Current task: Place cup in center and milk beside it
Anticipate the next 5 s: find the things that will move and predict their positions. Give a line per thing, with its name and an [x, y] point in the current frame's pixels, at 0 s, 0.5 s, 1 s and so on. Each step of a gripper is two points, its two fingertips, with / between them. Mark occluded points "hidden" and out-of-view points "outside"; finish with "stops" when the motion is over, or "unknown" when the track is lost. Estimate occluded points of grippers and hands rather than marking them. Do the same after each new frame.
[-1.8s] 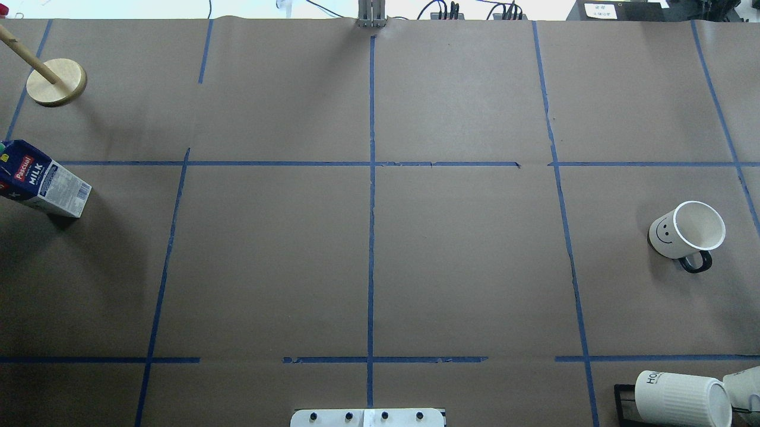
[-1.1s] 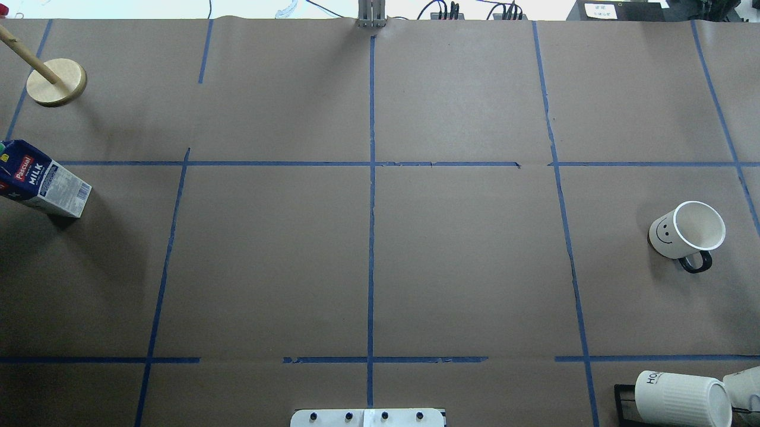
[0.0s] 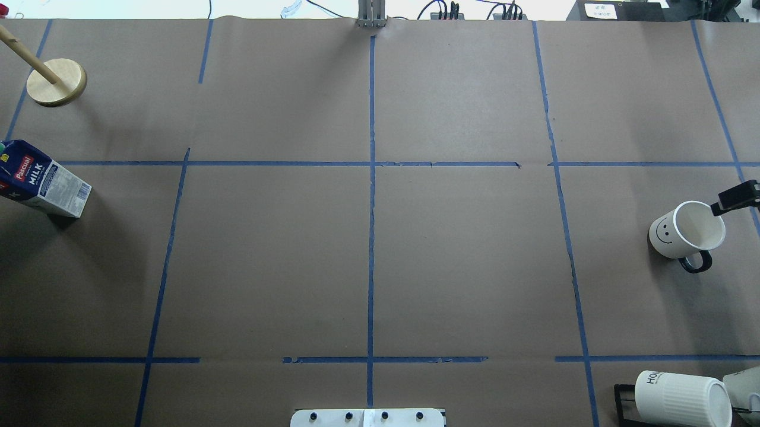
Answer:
white mug with black handle: [688, 234] [688, 234] [661, 228] [556, 221] [433, 203] [369, 193] stops
robot's left gripper: outside outside outside outside outside outside outside outside outside outside/[9, 161] outside/[24, 152]
robot's right gripper: [710, 212]/[753, 209] [690, 221]/[729, 219] [688, 218]/[695, 218] [555, 215]/[558, 215] [427, 195]/[430, 196] [386, 192]/[389, 193] [372, 189]/[394, 197] [467, 145]/[513, 164] [629, 162]/[675, 170] [648, 169]/[694, 175] [648, 169]/[693, 175]

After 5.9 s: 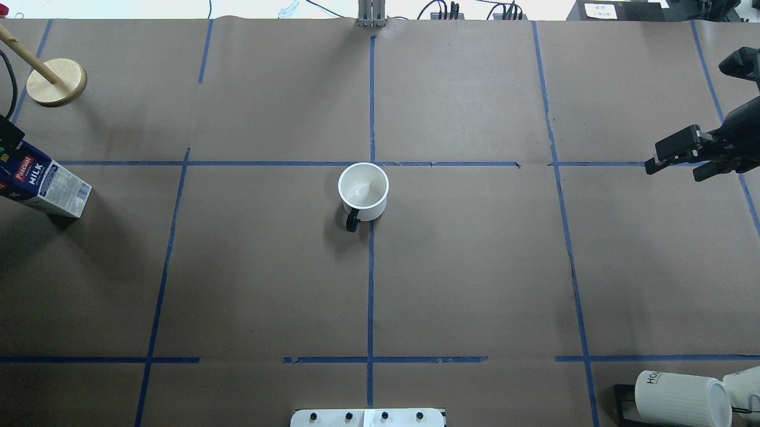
blue and white milk carton: [42, 180] [73, 181] [104, 182] [163, 186] [254, 192] [308, 190] [316, 187] stops
robot's left gripper: outside/[25, 156] outside/[32, 164] [30, 151]/[52, 152] [178, 207]/[203, 202] [262, 193]/[286, 189] [293, 181]/[315, 177] [306, 176]/[328, 172] [293, 172]/[344, 163] [227, 155]/[285, 144] [57, 159]/[122, 166] outside/[23, 184]
robot's right gripper: [648, 169]/[693, 175] [648, 170]/[693, 176] [647, 170]/[693, 176] [647, 170]/[692, 176] [647, 171]/[693, 177] [647, 171]/[692, 177] [646, 172]/[692, 178] [646, 172]/[691, 179] [646, 172]/[691, 178] [648, 173]/[693, 179] [667, 178]/[713, 184]

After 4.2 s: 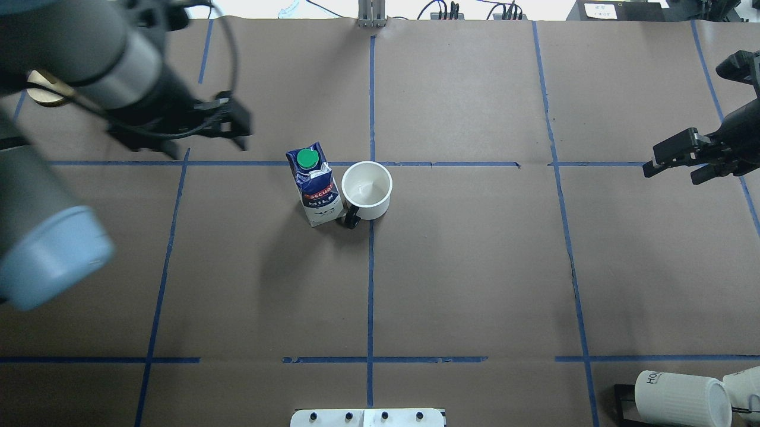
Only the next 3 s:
robot's left gripper: [157, 155]/[219, 151] [5, 161]/[71, 174] outside/[11, 189] outside outside outside outside
robot's right gripper: [646, 172]/[691, 178] [651, 175]/[696, 181] [684, 179]/[730, 183] [728, 173]/outside outside outside outside

